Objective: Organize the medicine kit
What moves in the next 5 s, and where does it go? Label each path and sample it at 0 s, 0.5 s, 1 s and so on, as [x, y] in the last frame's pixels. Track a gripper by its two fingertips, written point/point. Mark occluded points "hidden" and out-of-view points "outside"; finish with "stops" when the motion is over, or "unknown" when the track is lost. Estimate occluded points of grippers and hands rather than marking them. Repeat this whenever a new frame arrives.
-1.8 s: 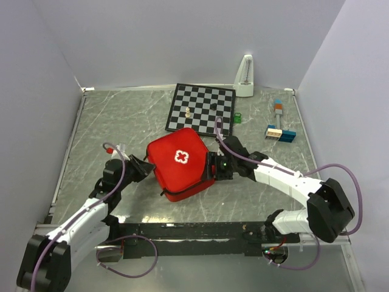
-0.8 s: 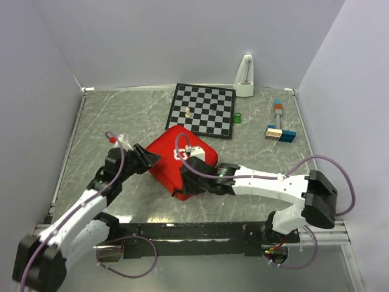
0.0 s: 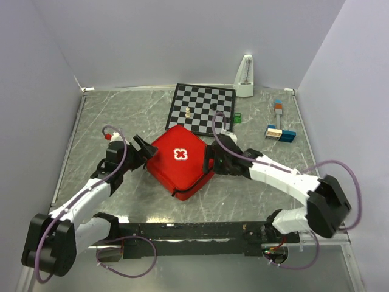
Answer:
red first aid kit: [181, 162] [173, 152] [168, 146] [168, 146] [168, 146] [168, 146] [168, 146] [168, 146] [169, 146] [169, 148] [169, 152]
robot's left gripper: [143, 158]/[156, 148] [137, 160]/[150, 150] [135, 162]/[148, 151] [141, 148]/[153, 139] [152, 150]/[163, 143] [153, 150]/[163, 143] [153, 150]/[163, 143] [153, 150]/[163, 143] [153, 150]/[164, 144] [149, 152]/[161, 144] [146, 177]/[155, 165]
robot's right gripper: [203, 169]/[222, 171] [188, 147]/[205, 147] [182, 136]/[199, 135] [181, 166]/[198, 160] [179, 173]/[191, 170] [181, 171]/[188, 169] [179, 176]/[187, 174] [183, 176]/[184, 175] [189, 177]/[190, 176] [190, 178]/[191, 178] [181, 186]/[181, 186]

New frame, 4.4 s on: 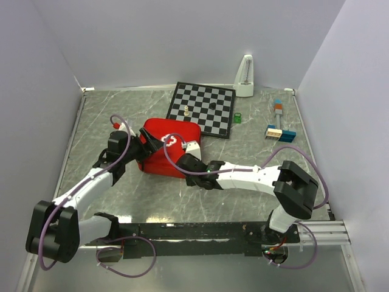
red first aid kit: [170, 147] [169, 151] [170, 153] [174, 152] [178, 152] [182, 150] [183, 150] [184, 150] [186, 152] [184, 155] [183, 156]
robot's left gripper: [152, 151]/[164, 144] [145, 169]/[155, 158] [148, 185]/[157, 172] [151, 177]/[160, 163] [151, 167]/[153, 164] [153, 160]/[154, 158] [152, 159]/[153, 158] [153, 159]/[154, 158] [141, 158]/[150, 150] [148, 172]/[158, 162] [173, 190]/[184, 181]
robot's right gripper: [190, 177]/[191, 177] [186, 183]/[187, 183] [185, 188]/[185, 188] [197, 183]/[197, 183] [194, 185]/[194, 185] [192, 186]/[192, 186] [196, 186]/[196, 186] [208, 178]/[208, 178] [208, 183]/[208, 183] [190, 191]/[190, 191] [188, 194]/[188, 194]

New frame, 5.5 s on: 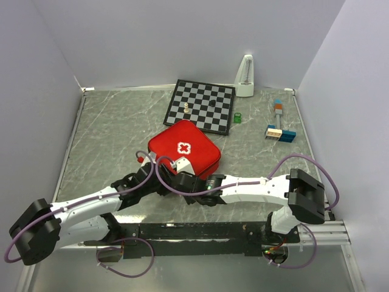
red first aid kit: [185, 155] [192, 154] [191, 156] [185, 157] [180, 154] [184, 152] [184, 153] [182, 154] [182, 154] [177, 157] [176, 159]
robot's left gripper: [178, 185]/[183, 181] [181, 181]/[181, 181] [171, 179]/[171, 179] [156, 175]/[156, 175] [152, 172]/[152, 172] [138, 177]/[150, 165] [165, 183]/[176, 172] [176, 181]/[188, 168] [173, 176]/[175, 173] [158, 174]/[158, 174] [152, 173]/[152, 173]
robot's right gripper: [188, 194]/[188, 194] [190, 193]/[190, 193] [199, 189]/[199, 189] [216, 184]/[216, 184] [213, 175]/[213, 175] [217, 169]/[217, 169] [216, 174]/[216, 174] [212, 178]/[212, 178] [206, 181]/[206, 181] [199, 181]/[199, 181] [215, 165]/[215, 165]

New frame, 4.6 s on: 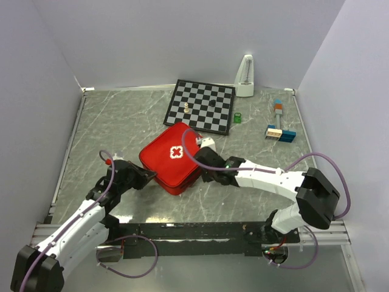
red first aid kit: [176, 158] [176, 159] [176, 159] [176, 159] [172, 164] [171, 165] [172, 164] [176, 162] [184, 159] stops
robot's left gripper: [154, 174]/[154, 174] [148, 176]/[152, 171] [139, 175]/[148, 164] [144, 184]/[154, 173] [144, 169]/[154, 161] [140, 141]/[154, 134] [145, 176]/[154, 170] [153, 193]/[161, 187] [151, 176]/[162, 173] [147, 146]/[158, 141] [146, 157]/[156, 152]
robot's right gripper: [206, 173]/[206, 173] [212, 167]/[221, 165] [211, 147]/[227, 147] [195, 145]/[209, 145] [191, 172]/[203, 168] [186, 193]/[201, 185] [196, 141]/[213, 138] [191, 150]/[206, 147] [201, 171]/[217, 167] [191, 192]/[205, 183] [211, 156]/[228, 155]

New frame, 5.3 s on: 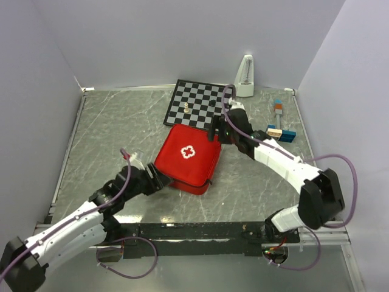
robot's left gripper: [162, 183]/[171, 179] [166, 188]/[177, 183] [157, 179]/[168, 174] [169, 177]/[178, 175] [189, 189]/[200, 186] [189, 188]/[197, 184] [191, 185]/[195, 183] [193, 183]/[193, 183] [190, 183]/[190, 183] [190, 185]/[190, 185] [199, 187]/[199, 187]
robot's right gripper: [208, 135]/[225, 136] [198, 133]/[213, 134] [207, 142]/[222, 142] [200, 158]/[217, 154] [205, 163]/[221, 160] [205, 161]/[221, 160] [205, 159]/[220, 159] [203, 159]/[218, 159] [207, 164]/[224, 164] [207, 173]/[222, 177] [209, 168]/[221, 173]

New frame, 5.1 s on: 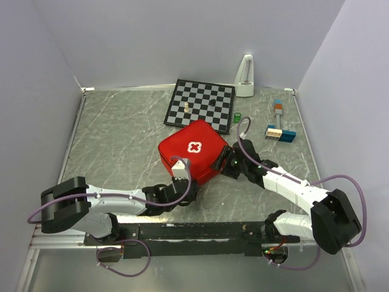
robot's left gripper: [199, 188]/[199, 188] [195, 189]/[195, 189] [180, 191]/[180, 191] [165, 197]/[165, 197] [178, 179]/[194, 178] [180, 175]/[192, 174] [187, 177]/[195, 177] [187, 179]/[192, 179] [188, 179]/[190, 179] [190, 180]/[190, 180] [188, 183]/[188, 183]
robot's right gripper: [211, 166]/[221, 172] [217, 164]/[217, 164] [215, 164]/[215, 164] [215, 161]/[219, 163] [215, 163]/[222, 165] [213, 162]/[220, 164] [213, 163]/[220, 164] [213, 163]/[220, 165] [206, 175]/[213, 175] [205, 179]/[212, 179] [221, 149]/[232, 153]

